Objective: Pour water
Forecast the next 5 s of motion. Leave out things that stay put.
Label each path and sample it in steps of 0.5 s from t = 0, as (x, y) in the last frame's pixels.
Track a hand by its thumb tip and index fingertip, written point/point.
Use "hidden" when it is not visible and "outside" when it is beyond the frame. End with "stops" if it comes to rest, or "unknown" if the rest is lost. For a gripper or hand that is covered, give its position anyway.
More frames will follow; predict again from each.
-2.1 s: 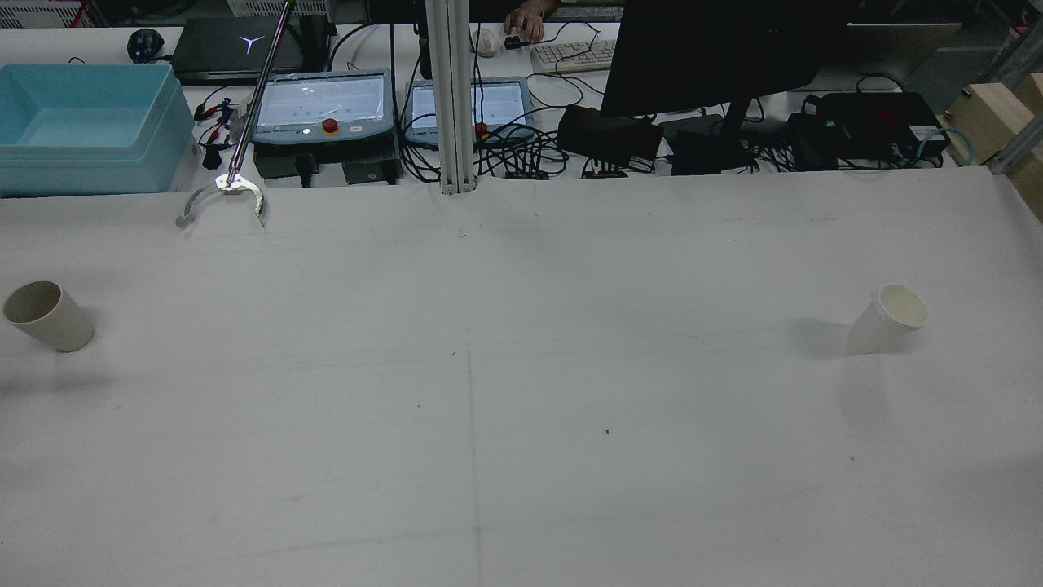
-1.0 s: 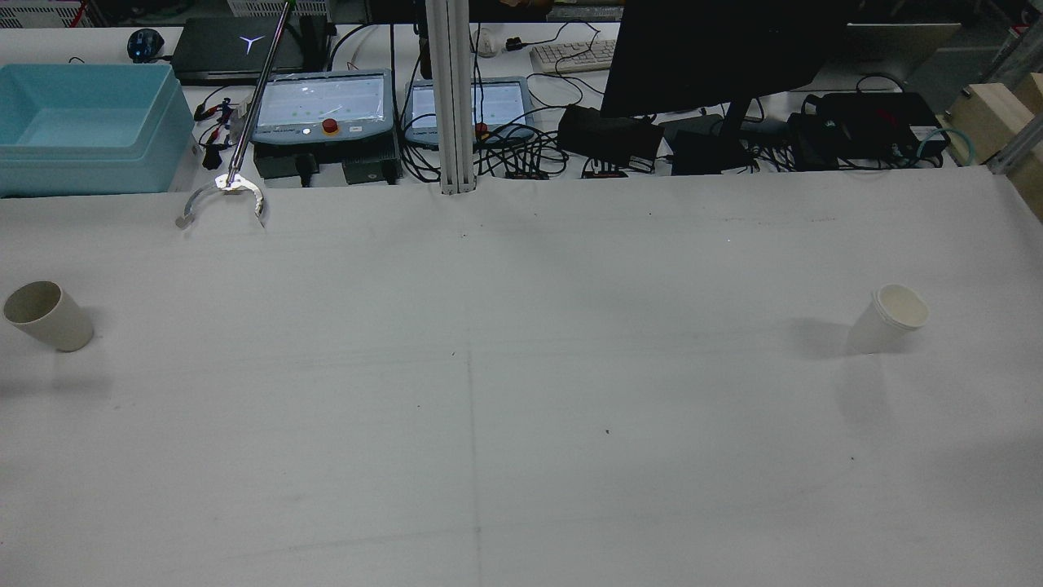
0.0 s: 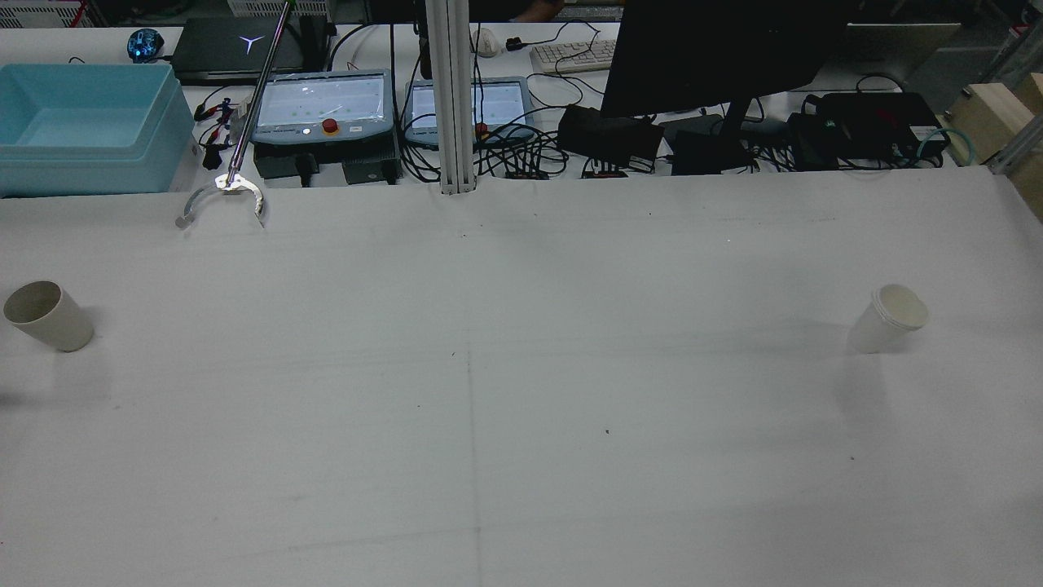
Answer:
left robot hand: outside outside (9, 354)/(18, 236) (13, 360)/(23, 242) (23, 363)/(37, 245) (41, 361)/(57, 249) (64, 352)/(79, 251) (67, 350)/(81, 265) (71, 339)/(73, 285) (71, 330)/(70, 287) (70, 322)/(68, 281)

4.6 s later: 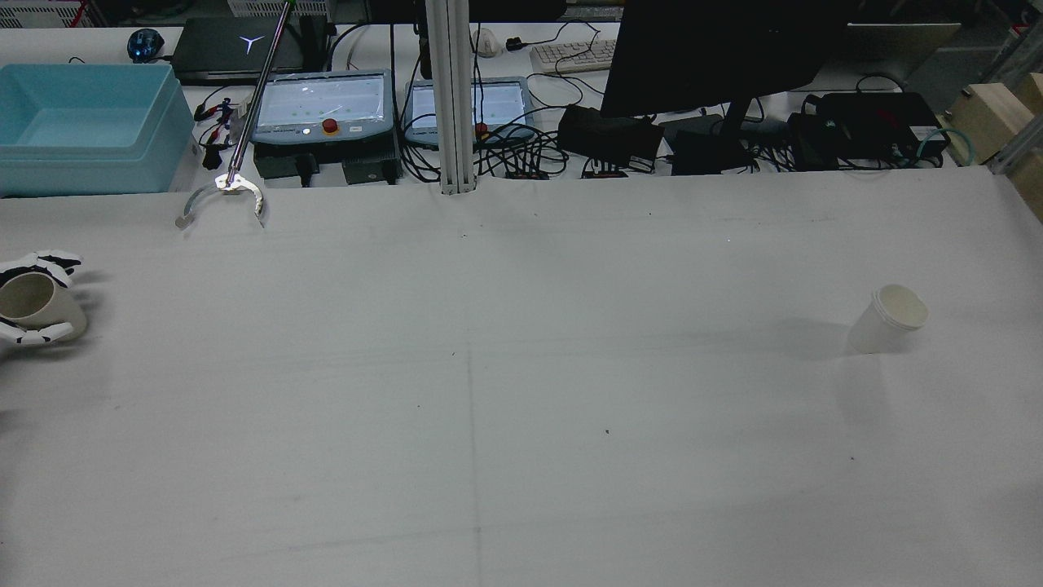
beige cup: (39, 308) (39, 304) (28, 281) (8, 237) (2, 225) hidden hidden hidden hidden hidden hidden
left robot hand: (72, 328)/(70, 285) (69, 321)/(67, 280) (56, 294)/(54, 257) (18, 246)/(22, 204) (1, 221)/(3, 167) outside outside outside outside outside outside
right robot hand: outside outside outside (968, 204)/(984, 135) (1003, 245)/(1030, 161) (1002, 260)/(1029, 190) (984, 272)/(1005, 207) (989, 269)/(1029, 201) (955, 279)/(998, 208) (913, 296)/(950, 222) (895, 315)/(934, 240)

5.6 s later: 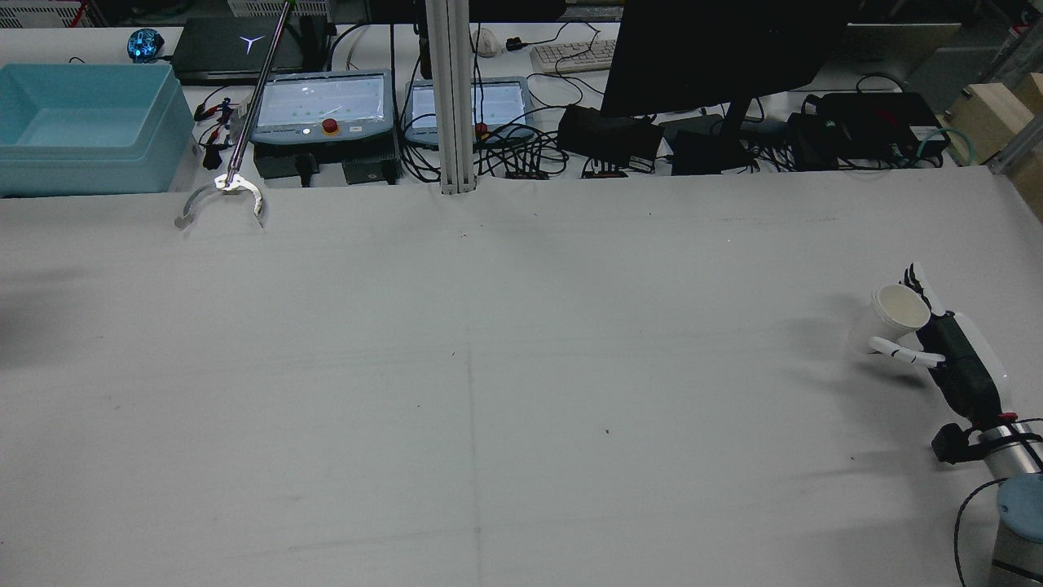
right robot hand: (872, 341)/(913, 264) (875, 344)/(917, 267) (880, 346)/(924, 271) (876, 335)/(922, 261) (870, 326)/(917, 254) (862, 326)/(899, 255) (858, 325)/(872, 272) (854, 327)/(859, 287) (851, 326)/(856, 293) (851, 324)/(854, 277) (847, 321)/(854, 269)

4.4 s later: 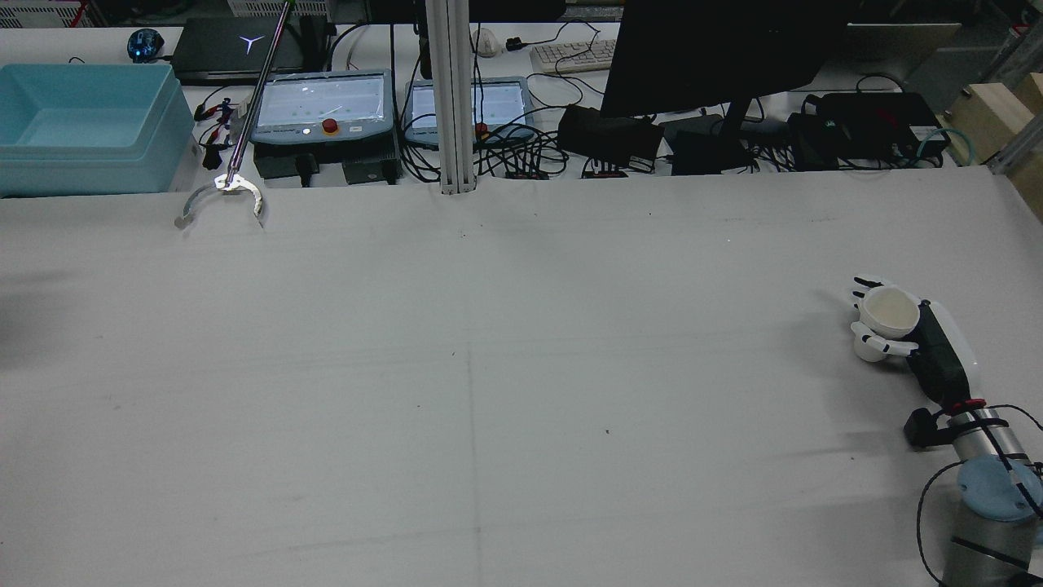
beige cup: hidden hidden hidden hidden (34, 183) (118, 199) (270, 249) (430, 311) (464, 321) (497, 331) (524, 335)
white paper cup: (885, 321) (885, 317) (891, 290) (910, 243) (902, 205) (875, 177) (855, 148) (839, 119) (772, 141) (705, 164) (645, 200)
left robot hand: outside outside outside outside (57, 209)/(73, 161) (141, 228)/(159, 179) (291, 282)/(311, 237) (446, 349)/(469, 308) (480, 359)/(503, 318) (513, 369)/(537, 327) (540, 374)/(564, 331)
right robot hand: (852, 324)/(854, 279) (847, 323)/(854, 272) (857, 295)/(862, 242) (871, 247)/(879, 192) (860, 209)/(868, 152) (833, 181)/(842, 121) (808, 155)/(823, 88) (786, 127)/(807, 54) (732, 166)/(740, 68) (677, 205)/(673, 81) (631, 252)/(612, 110)

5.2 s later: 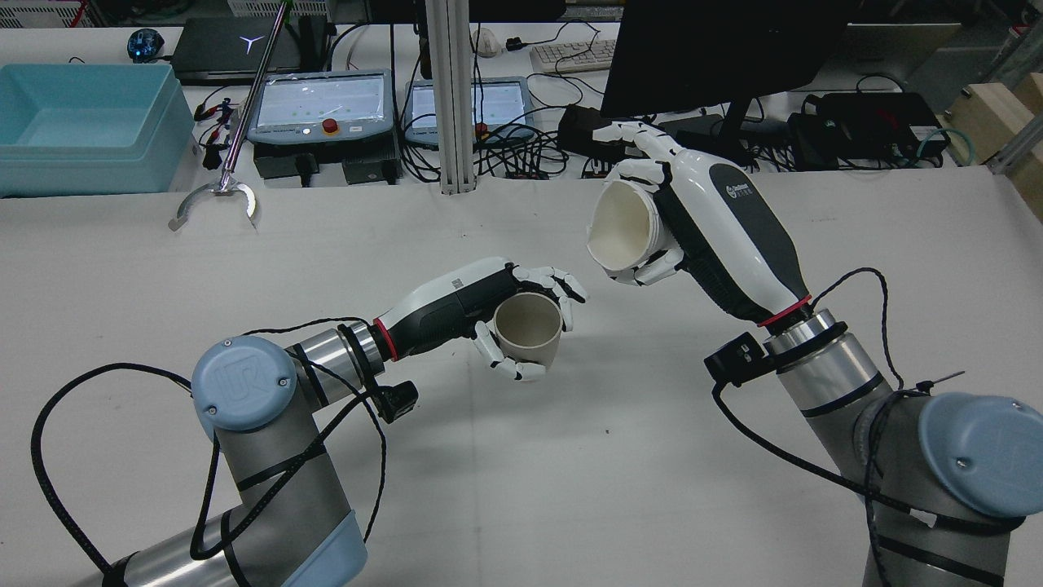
beige cup: (528, 331) (535, 327) (538, 326) (539, 326) (542, 323) (542, 319) (541, 316) (481, 268) (323, 245) (99, 261) (16, 291)
white paper cup: (629, 228) (622, 246) (613, 253) (605, 260) (617, 251) (656, 210) (696, 168) (769, 133) (841, 133) (894, 167) (908, 176)
left robot hand: (544, 370)/(569, 328) (552, 366)/(577, 323) (554, 365)/(580, 323) (556, 365)/(582, 322) (559, 362)/(586, 318) (558, 359)/(585, 315) (558, 355)/(584, 312) (499, 303)/(521, 260) (344, 272)/(362, 232) (124, 283)/(135, 243) (29, 305)/(35, 264)
right robot hand: (619, 277)/(593, 135) (612, 292)/(585, 153) (603, 298)/(574, 158) (595, 305)/(566, 163) (605, 296)/(576, 154) (635, 255)/(621, 109) (665, 214)/(665, 64) (719, 174)/(744, 54) (785, 161)/(819, 66) (843, 181)/(878, 103) (858, 186)/(893, 113)
human hand: outside outside outside outside outside outside (538, 15)/(525, 21) (537, 34)/(522, 42) stops

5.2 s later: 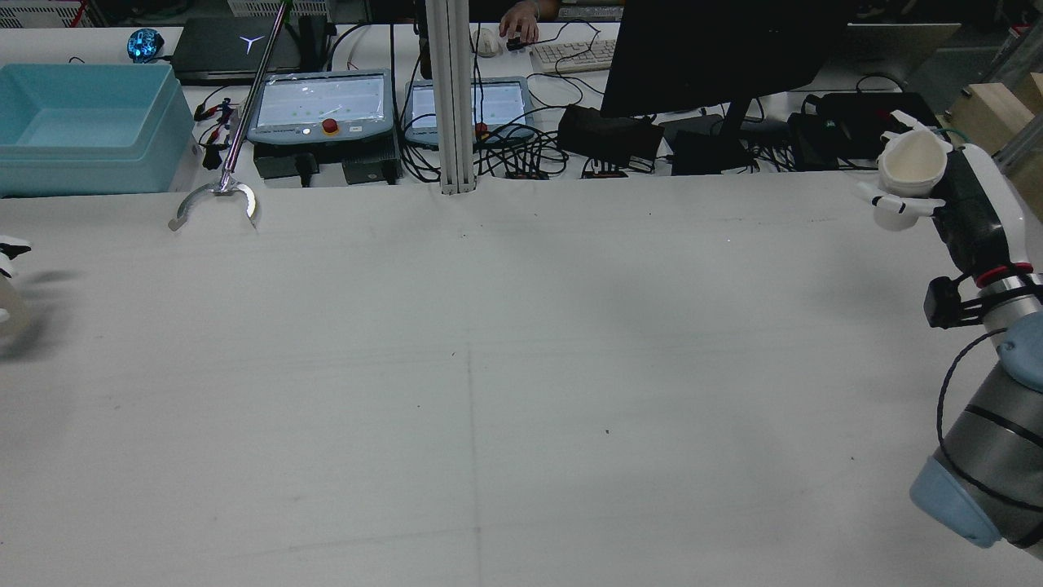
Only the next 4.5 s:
beige cup: (3, 305) hidden hidden (1, 342) (0, 339) hidden hidden (45, 340) stops
white paper cup: (908, 176) (908, 176) (908, 176) (908, 176) (908, 176) (908, 176) (909, 176) (914, 183) (885, 222) (851, 263)
left robot hand: (8, 315)/(13, 274) outside outside (0, 354)/(9, 316) (0, 351)/(5, 305) (0, 357)/(0, 281) outside outside outside outside
right robot hand: (857, 186)/(893, 113) (857, 186)/(891, 113) (857, 186)/(891, 113) (857, 186)/(891, 113) (857, 186)/(891, 113) (857, 186)/(891, 113) (859, 186)/(893, 113) (865, 192)/(899, 121) (844, 227)/(864, 168) (813, 265)/(820, 218)

